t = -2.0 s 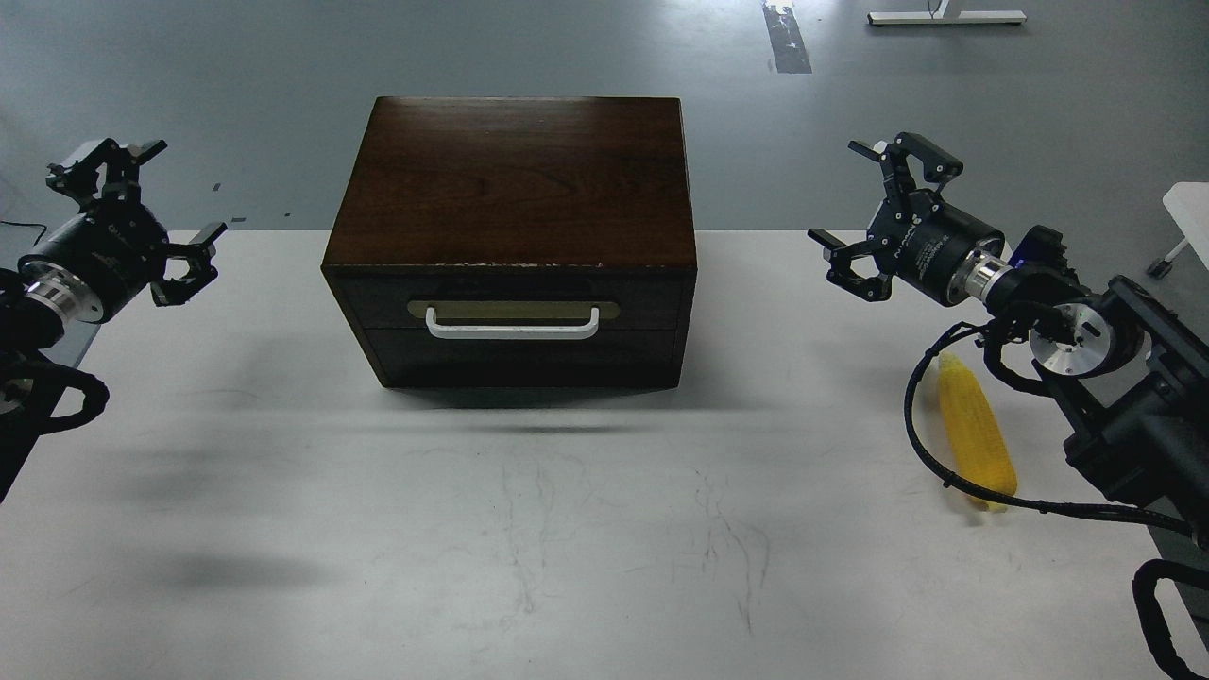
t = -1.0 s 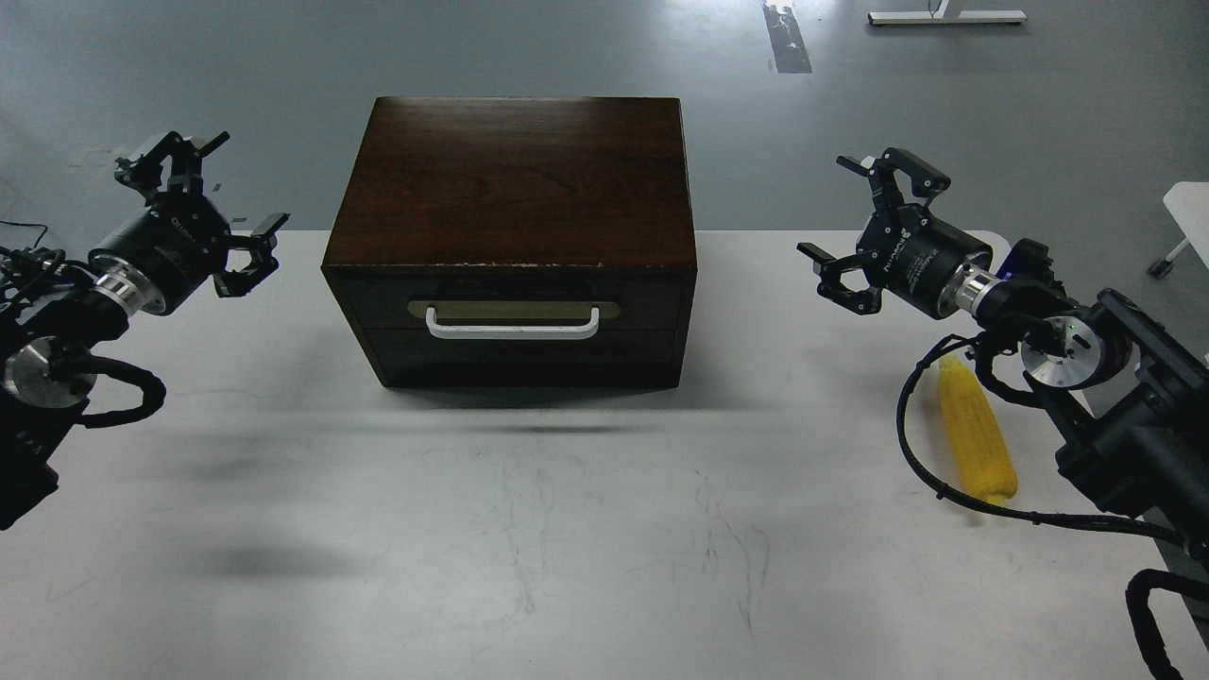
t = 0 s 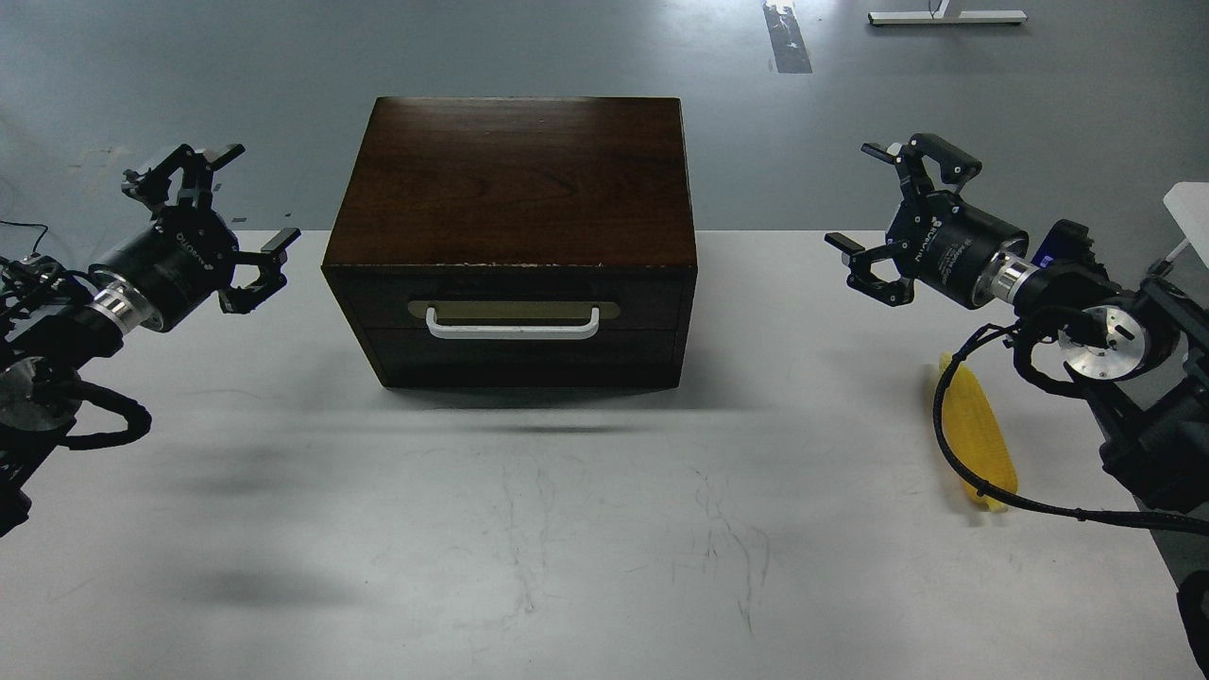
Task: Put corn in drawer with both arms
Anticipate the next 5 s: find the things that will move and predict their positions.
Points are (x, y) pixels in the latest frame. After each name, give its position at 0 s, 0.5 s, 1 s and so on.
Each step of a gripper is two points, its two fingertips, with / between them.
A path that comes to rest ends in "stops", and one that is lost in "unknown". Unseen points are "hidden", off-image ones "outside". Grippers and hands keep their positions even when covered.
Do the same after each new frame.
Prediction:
robot's left gripper: (225, 141)/(283, 217) (133, 69)/(174, 148) (294, 57)/(259, 61) (524, 302)/(488, 222) (567, 395)/(548, 307) (575, 412)/(554, 329) (573, 379)/(545, 300) (560, 378)/(529, 302) (551, 382)/(521, 306) (539, 400)/(512, 323) (540, 399)/(512, 322)
robot's right gripper: (868, 150)/(832, 232) (868, 154)/(831, 235) (874, 163)/(837, 243) (881, 174)/(844, 253) (885, 182)/(848, 260) (886, 183)/(850, 260) (889, 183)/(852, 260) (889, 184)/(852, 261) (890, 185)/(853, 262) (889, 186)/(853, 263) (891, 195)/(854, 271)

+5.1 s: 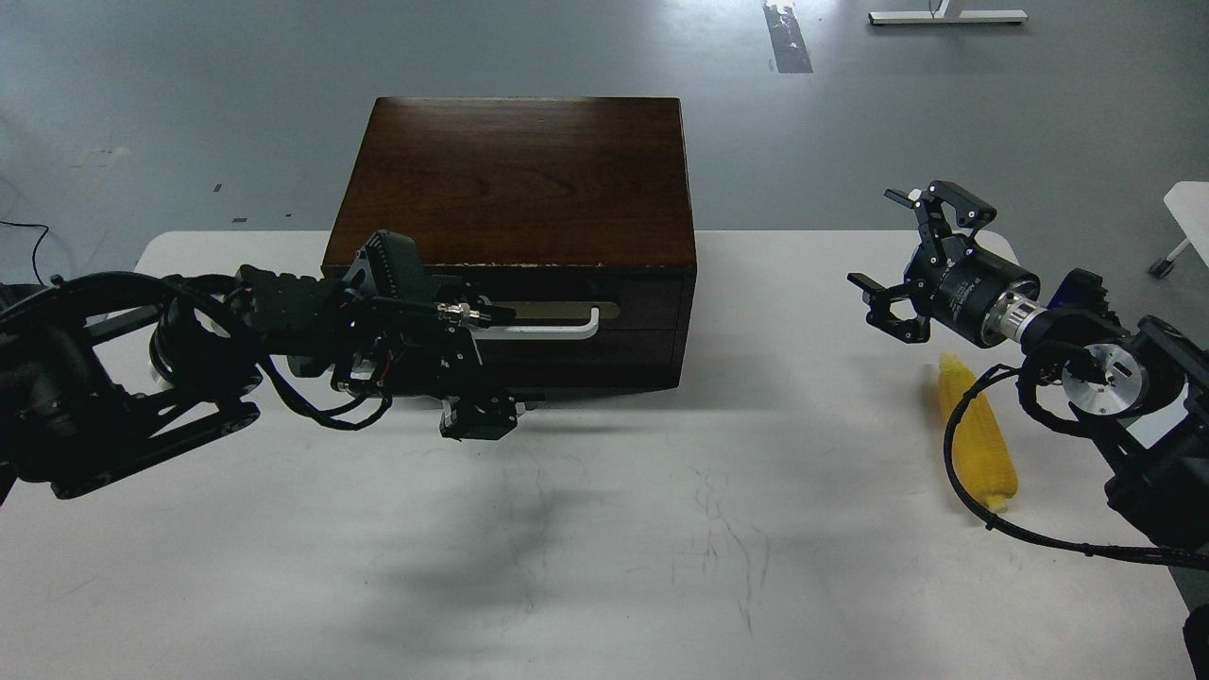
wooden drawer with white handle: (510, 302) (510, 304) (510, 311) (508, 323) (506, 336) (504, 347) stops
robot's left gripper: (541, 401)/(513, 324) (543, 408)/(517, 331) (542, 421)/(517, 342) (540, 452)/(516, 371) (530, 472)/(508, 387) (528, 511)/(508, 424) (526, 518)/(507, 430) (518, 504)/(499, 413) (518, 514)/(501, 422) (525, 494)/(507, 401) (527, 499)/(508, 407)

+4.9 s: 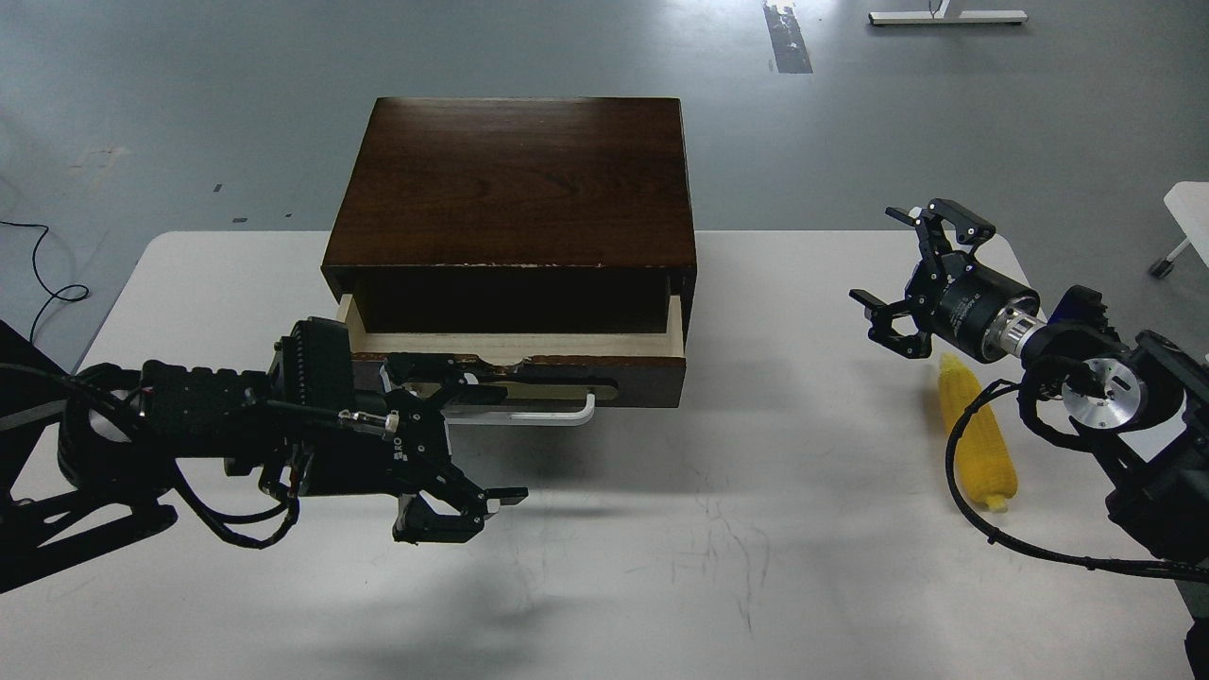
yellow corn cob: (977, 433) (977, 433) (977, 433) (977, 433) (977, 433) (977, 433) (914, 351) (828, 238) (742, 124) (538, 239) (523, 264)
robot's left gripper: (525, 497)/(507, 405) (524, 498)/(506, 408) (520, 498)/(501, 408) (527, 423)/(506, 311) outside (234, 41)/(254, 125) (241, 71)/(258, 152) (240, 97)/(257, 175) (243, 96)/(259, 174) (231, 93)/(248, 172) (210, 86)/(229, 165)
robot's right gripper: (892, 213)/(856, 288) (892, 213)/(857, 288) (893, 212)/(857, 287) (900, 212)/(864, 287) (925, 228)/(926, 300) (957, 343)/(1023, 356) (949, 419)/(1004, 421) (964, 399)/(964, 399) (765, 126)/(765, 126) (551, 252)/(551, 252) (544, 299)/(554, 237)

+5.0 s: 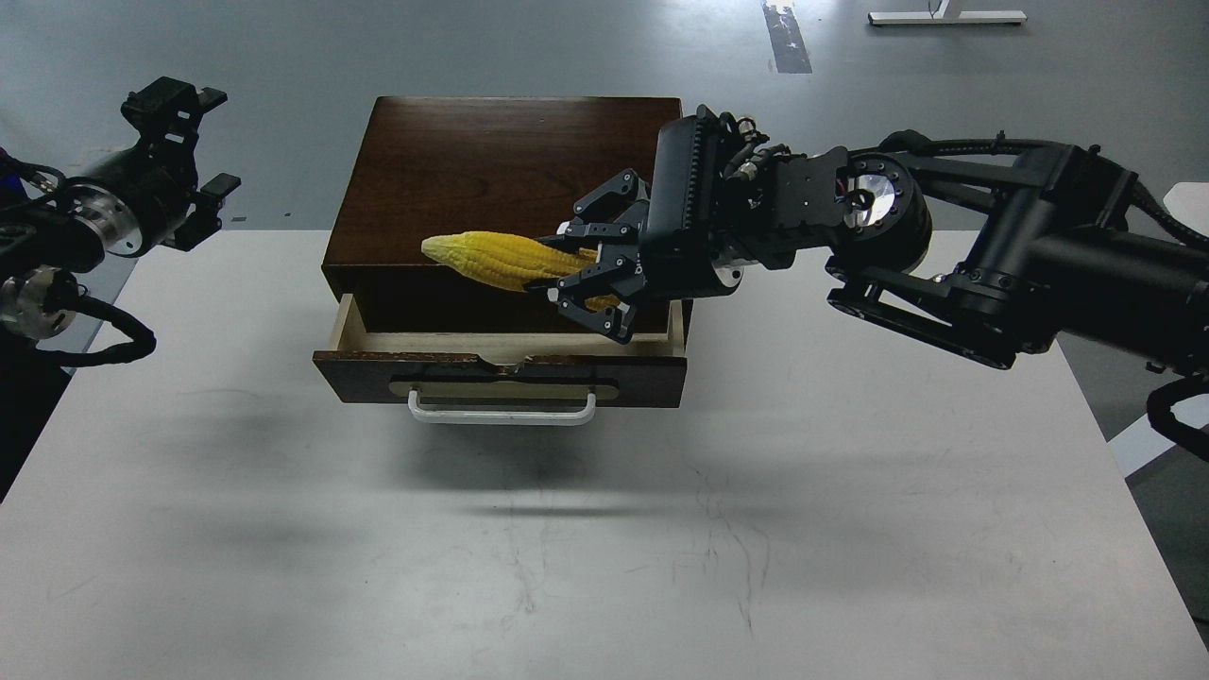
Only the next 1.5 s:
yellow corn cob: (521, 266) (517, 294) (512, 322) (508, 342)
robot's left gripper: (208, 85)/(227, 165) (200, 77)/(222, 159) (211, 79)/(233, 160) (237, 83)/(259, 165)
robot's right gripper: (543, 309)/(556, 233) (519, 310)/(539, 217) (484, 106)/(549, 53) (872, 71)/(871, 152)

